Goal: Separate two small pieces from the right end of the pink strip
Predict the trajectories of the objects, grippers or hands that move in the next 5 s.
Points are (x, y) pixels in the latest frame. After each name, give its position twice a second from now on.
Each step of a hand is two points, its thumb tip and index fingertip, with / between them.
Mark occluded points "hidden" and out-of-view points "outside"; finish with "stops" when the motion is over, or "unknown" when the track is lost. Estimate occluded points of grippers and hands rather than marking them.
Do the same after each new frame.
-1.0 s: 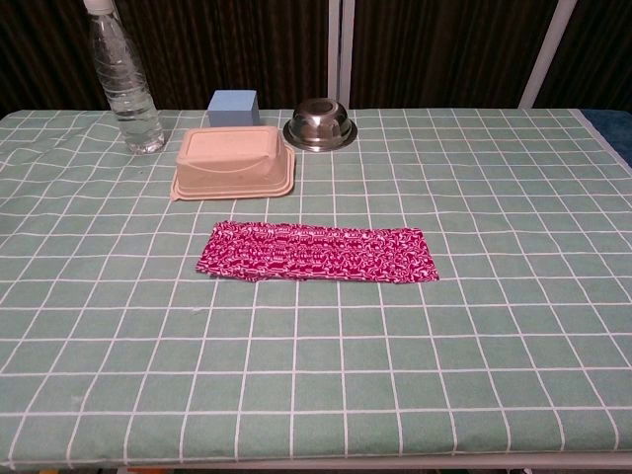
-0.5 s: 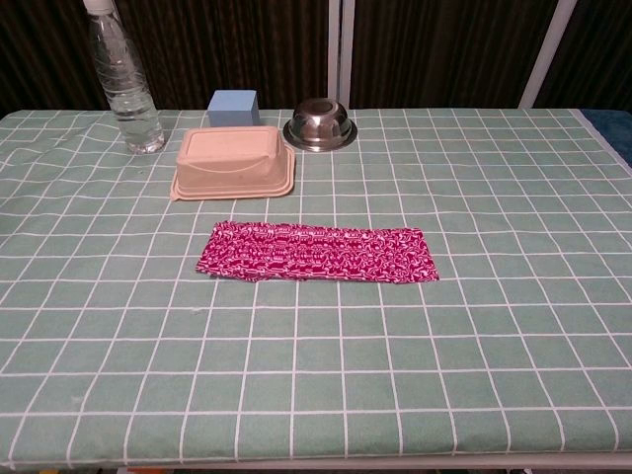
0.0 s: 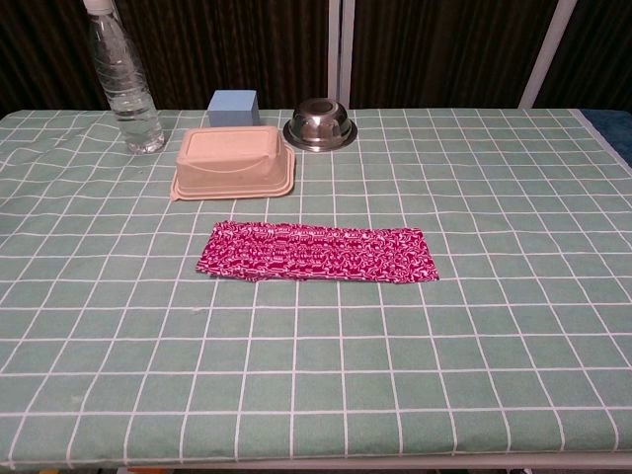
pink patterned playing card: (408, 256) (408, 256) (408, 256) (408, 256) (412, 254) (434, 250) (485, 250) stops
pink patterned playing card: (395, 254) (395, 254) (395, 254) (395, 254) (395, 254) (395, 254) (395, 254) (395, 254) (395, 254) (397, 257) (433, 283)
right robot hand: outside outside (586, 276)/(497, 206) (521, 293)/(439, 235) (499, 302)/(420, 248) (522, 307)/(441, 250) (586, 307)/(501, 248) (547, 279)/(465, 216) (485, 285)/(410, 233) (473, 297)/(396, 246) (524, 328)/(431, 272)

